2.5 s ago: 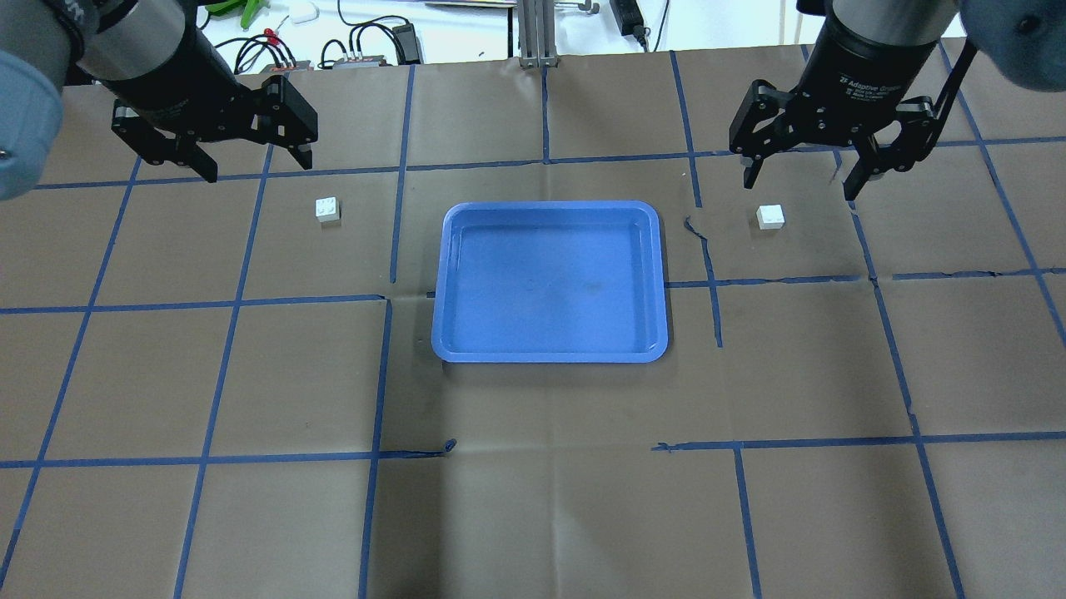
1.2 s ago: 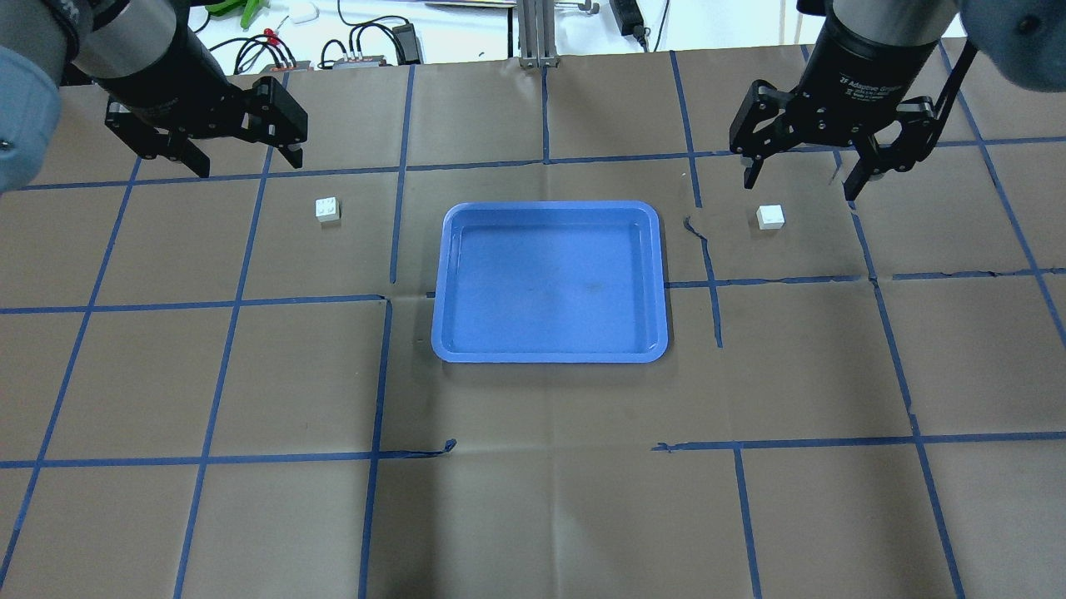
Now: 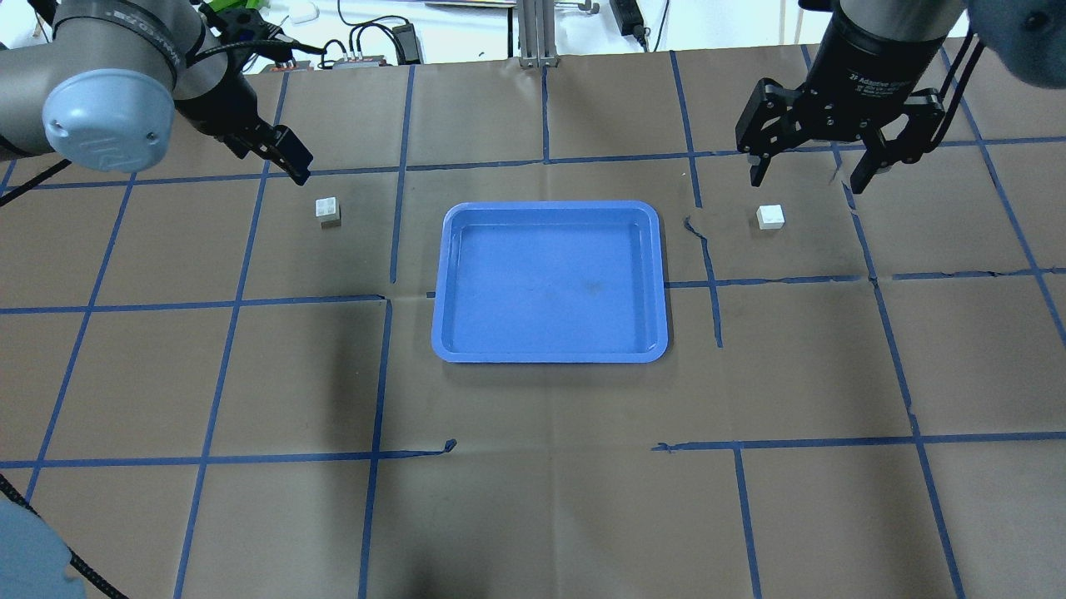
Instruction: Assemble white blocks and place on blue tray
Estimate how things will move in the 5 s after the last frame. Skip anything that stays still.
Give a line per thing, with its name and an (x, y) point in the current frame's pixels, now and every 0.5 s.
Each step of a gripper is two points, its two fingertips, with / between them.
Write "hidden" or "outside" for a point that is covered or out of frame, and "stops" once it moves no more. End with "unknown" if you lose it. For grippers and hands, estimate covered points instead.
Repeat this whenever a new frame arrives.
white block: (328, 211) (328, 211) (328, 211) (328, 211) (328, 211) (328, 211) (326, 207) (323, 201) (320, 195) (363, 192) (458, 213)
robot's left gripper: (248, 155)/(302, 179) (257, 152)/(287, 192) (271, 145)/(286, 192) (289, 152)/(297, 197) (307, 166)/(316, 209) (319, 179)/(327, 221) (322, 186)/(329, 223) (327, 197)/(330, 214) (322, 190)/(325, 206) (362, 185)/(363, 202) (461, 202)/(459, 221)
robot's right gripper: (757, 181)/(848, 189) (794, 172)/(882, 170) (862, 169)/(936, 151) (926, 170)/(978, 135) (958, 175)/(985, 130) (972, 173)/(991, 121) (937, 180)/(935, 125) (874, 188)/(862, 135) (834, 208)/(819, 158) (807, 222)/(794, 175) (787, 237)/(776, 190)

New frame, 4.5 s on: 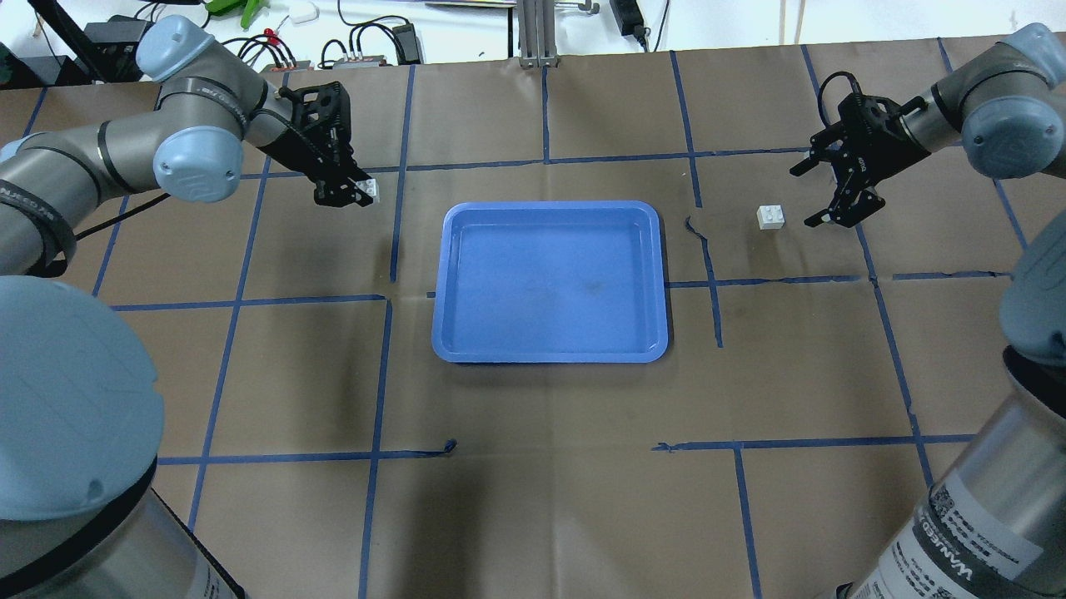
white block: (366, 191) (466, 214) (509, 258) (529, 283) (534, 289) stops
white block: (770, 216) (770, 216) (770, 216) (770, 216) (771, 218) (774, 218) (779, 199) (778, 186) (749, 208) (702, 232) (648, 246)
robot's left gripper: (370, 185)/(371, 203) (466, 206)/(464, 225) (517, 251)/(515, 270) (532, 274)/(531, 294) (536, 279)/(537, 298) (547, 280)/(548, 299) (539, 280)/(540, 299) (537, 274)/(539, 303) (506, 252)/(509, 306) (421, 249)/(429, 308) (348, 251)/(373, 313)
robot's right gripper: (806, 223)/(793, 176) (785, 238)/(774, 191) (777, 243)/(767, 196) (774, 243)/(765, 203) (771, 237)/(766, 214) (773, 230)/(769, 212) (778, 208)/(775, 189) (779, 195)/(775, 174) (749, 226)/(746, 204) (699, 246)/(694, 224) (644, 258)/(642, 236)

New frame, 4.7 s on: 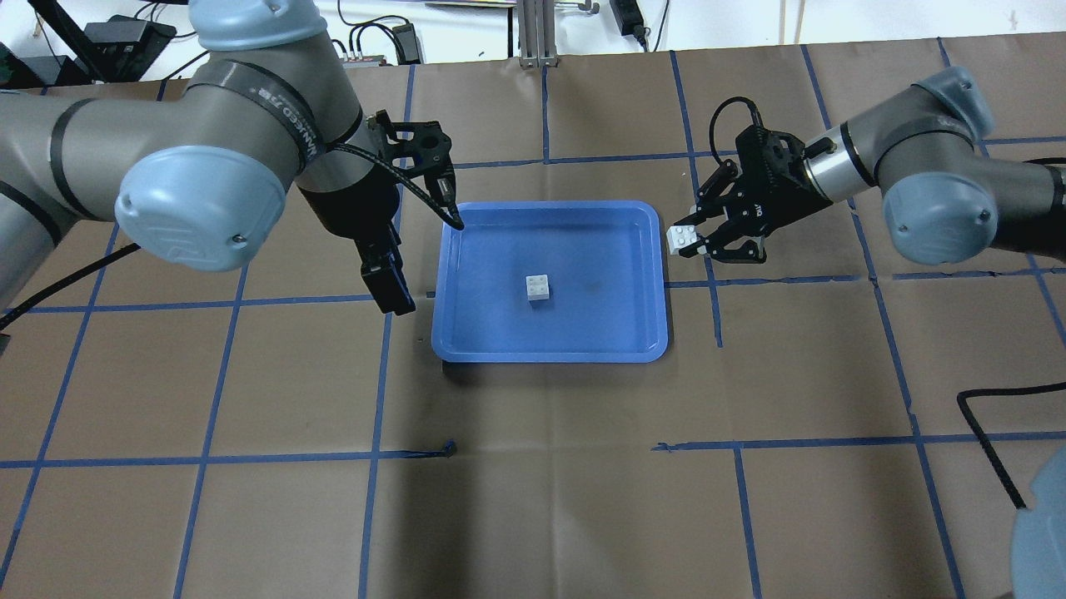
white block: (681, 240) (625, 251) (605, 260) (585, 270) (573, 278) (570, 281) (569, 281) (564, 284) (557, 289) stops
robot's left gripper: (392, 250)/(406, 309) (325, 248)/(362, 308) (272, 238)/(342, 280) (247, 228)/(335, 239) (239, 227)/(328, 223) (240, 223)/(328, 216) stops
robot's right gripper: (679, 253)/(674, 230) (622, 264)/(620, 241) (592, 269)/(591, 248) (577, 282)/(577, 262) (568, 290)/(568, 270) (566, 294)/(566, 274) (565, 293)/(566, 273) (561, 294)/(562, 275) (554, 299)/(554, 279) (553, 301)/(554, 279) (556, 309)/(559, 262)

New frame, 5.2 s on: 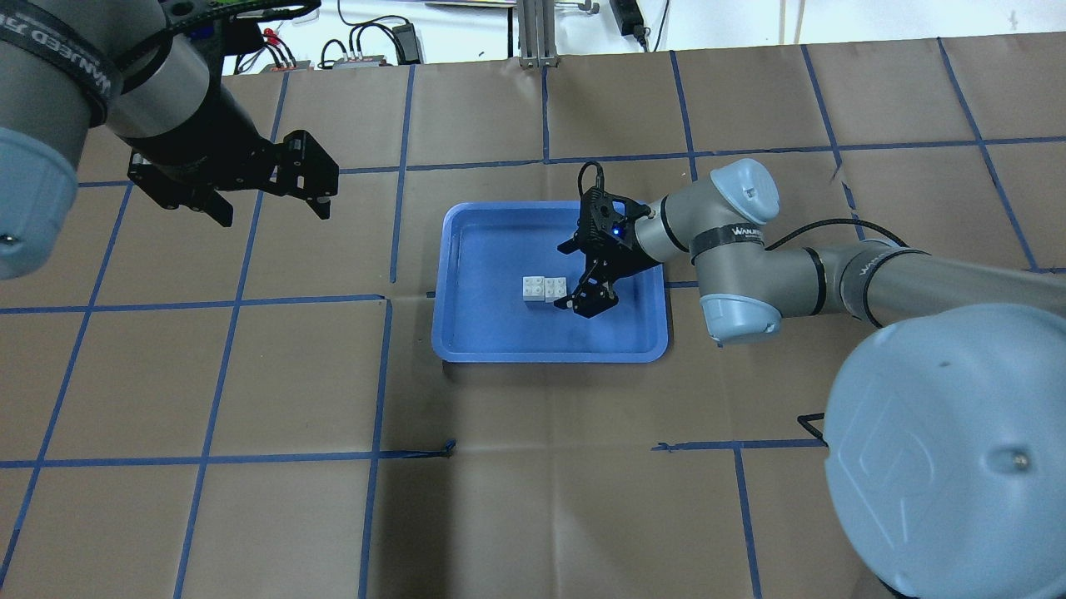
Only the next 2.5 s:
robot's right gripper: (557, 302)/(561, 252) (573, 267)/(592, 220) (624, 241)/(665, 206) (676, 226)/(739, 212) (710, 203)/(790, 206) (727, 184)/(816, 190)

